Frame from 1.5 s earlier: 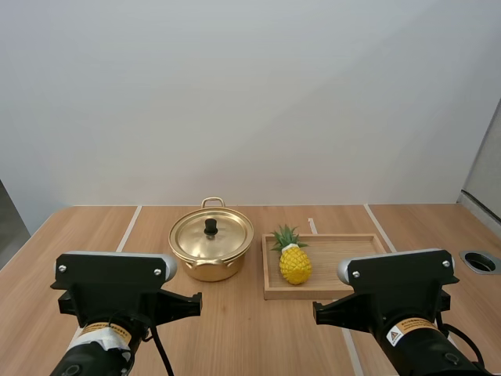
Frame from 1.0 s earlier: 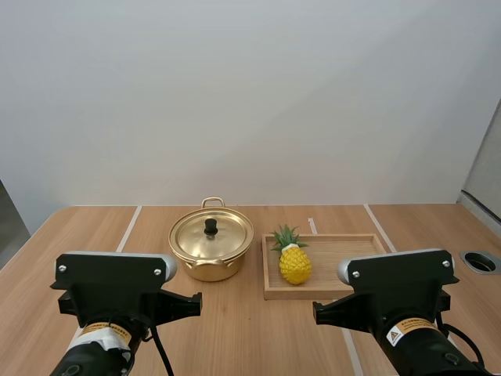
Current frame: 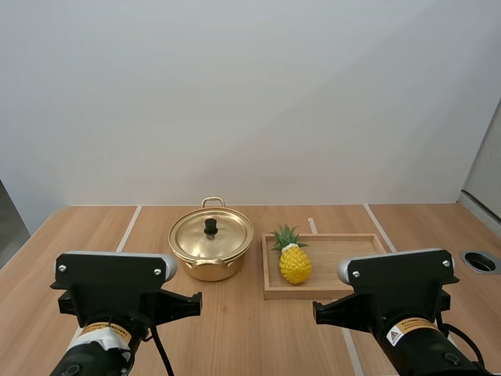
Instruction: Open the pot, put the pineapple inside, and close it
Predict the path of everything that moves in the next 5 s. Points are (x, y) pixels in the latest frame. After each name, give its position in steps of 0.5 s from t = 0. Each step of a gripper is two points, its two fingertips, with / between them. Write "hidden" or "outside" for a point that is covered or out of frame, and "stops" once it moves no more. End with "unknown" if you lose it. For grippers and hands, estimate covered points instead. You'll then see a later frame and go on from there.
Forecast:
robot's left gripper: (154, 267)/(154, 267) (154, 263)/(154, 263) (154, 263)/(154, 263) (154, 263)/(154, 263) (143, 263)/(164, 262) (130, 264)/(178, 262) (130, 264)/(178, 261) (102, 175)/(163, 176) (10, 55)/(123, 72) outside (127, 70)/(181, 93)
robot's right gripper: (357, 274)/(357, 274) (356, 274)/(356, 274) (350, 274)/(350, 274) (351, 273)/(351, 273) (351, 273)/(351, 273) (342, 273)/(360, 273) (329, 272)/(375, 271) (341, 211)/(395, 198) (345, 178)/(406, 154) (375, 98)/(447, 76) (351, 123)/(408, 106)

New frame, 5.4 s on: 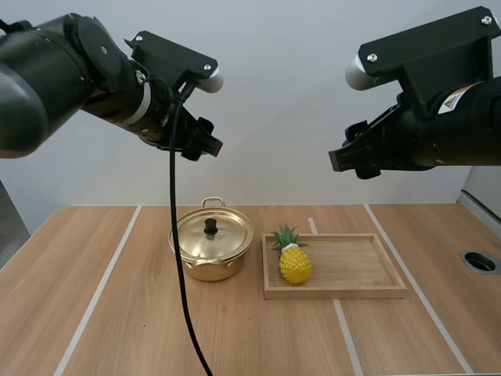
gold pot lid with black knob: (211, 233) (211, 233) (211, 233) (211, 233) (211, 233) (211, 233) (212, 234) (213, 234) (214, 189) (203, 43) hidden
robot's left gripper: (168, 125)/(208, 143) (188, 184)/(213, 206) (197, 180)/(221, 195) (200, 205)/(223, 216) (198, 207)/(220, 219) (199, 213)/(220, 225) (204, 214)/(226, 225) (208, 224)/(222, 231) (211, 219)/(219, 224) (201, 43)/(213, 50) outside
robot's right gripper: (345, 147)/(398, 131) (350, 151)/(404, 133) (350, 152)/(404, 134) (350, 157)/(403, 139) (347, 160)/(397, 143) (347, 159)/(397, 142) (347, 159)/(397, 142) (347, 160)/(397, 142) (347, 160)/(397, 143) (346, 160)/(396, 143) (327, 161)/(376, 149)

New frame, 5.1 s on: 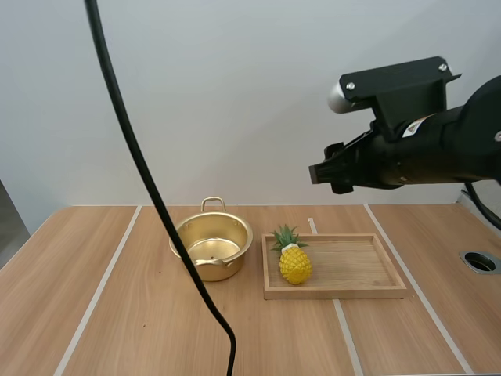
toy pineapple: (293, 257) (293, 257) (293, 257) (293, 256) (292, 255) (294, 212) (316, 89) (289, 98) (262, 106) (243, 153) (225, 209)
robot's right gripper: (324, 168)/(371, 158) (289, 213)/(325, 209) (283, 244)/(315, 241) (277, 262)/(307, 259) (277, 269)/(303, 265) (277, 226)/(303, 222) (293, 108)/(328, 103) (375, 64)/(422, 64) (252, 114)/(284, 107) (216, 197)/(238, 188) (204, 241)/(224, 231)

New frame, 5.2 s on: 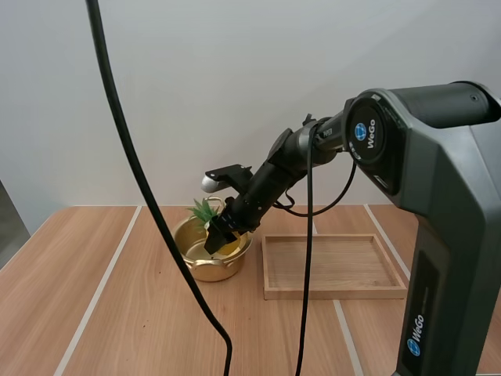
gold pot lid with black knob: hidden hidden hidden hidden hidden (174, 26) (206, 125) (208, 200) (206, 222) (208, 229) (211, 230)
toy pineapple: (218, 231) (216, 238) (214, 245) stops
robot's left gripper: outside outside outside outside outside outside (199, 112)/(210, 120) (205, 191)/(214, 197) (202, 216)/(210, 220) (206, 218)/(214, 222) (207, 220)/(215, 224)
robot's right gripper: (209, 247)/(228, 236) (210, 247)/(231, 233) (216, 213)/(234, 200) (292, 118)/(292, 118) (382, 22)/(382, 22) outside (374, 15)/(374, 15) (362, 29)/(362, 29) (359, 37)/(359, 37) stops

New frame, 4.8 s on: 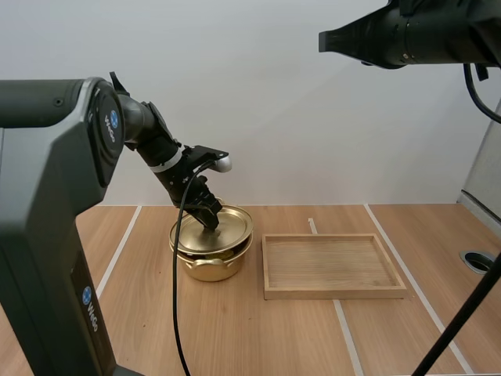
robot's left gripper: (208, 219)/(215, 223) (208, 221)/(215, 225) (213, 216)/(233, 223) (218, 140)/(243, 151) outside/(280, 14) outside outside/(92, 74) (43, 166)/(115, 165) (45, 200)/(113, 195) (104, 246)/(156, 244) (101, 260)/(153, 252)
robot's right gripper: (356, 40)/(356, 40) (357, 41)/(357, 41) (357, 41)/(357, 41) (357, 49)/(357, 49) (362, 55)/(362, 55) (343, 18)/(343, 18) (327, 29)/(327, 29) (313, 172)/(313, 172) (330, 214)/(330, 214) (335, 233)/(335, 233) (334, 243)/(334, 243)

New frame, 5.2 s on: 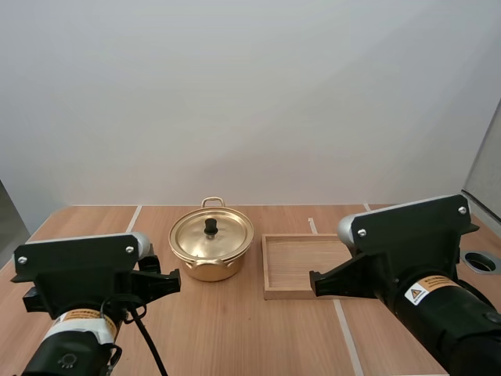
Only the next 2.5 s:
robot's left gripper: (99, 257)/(151, 249) (111, 266)/(161, 266) (122, 265)/(171, 267) (122, 265)/(171, 267) (144, 266)/(145, 266) (147, 266)/(147, 266)
robot's right gripper: (351, 237)/(351, 237) (356, 256)/(356, 256) (363, 250)/(363, 250) (360, 275)/(360, 275) (340, 278)/(342, 278) (341, 278)/(341, 278)

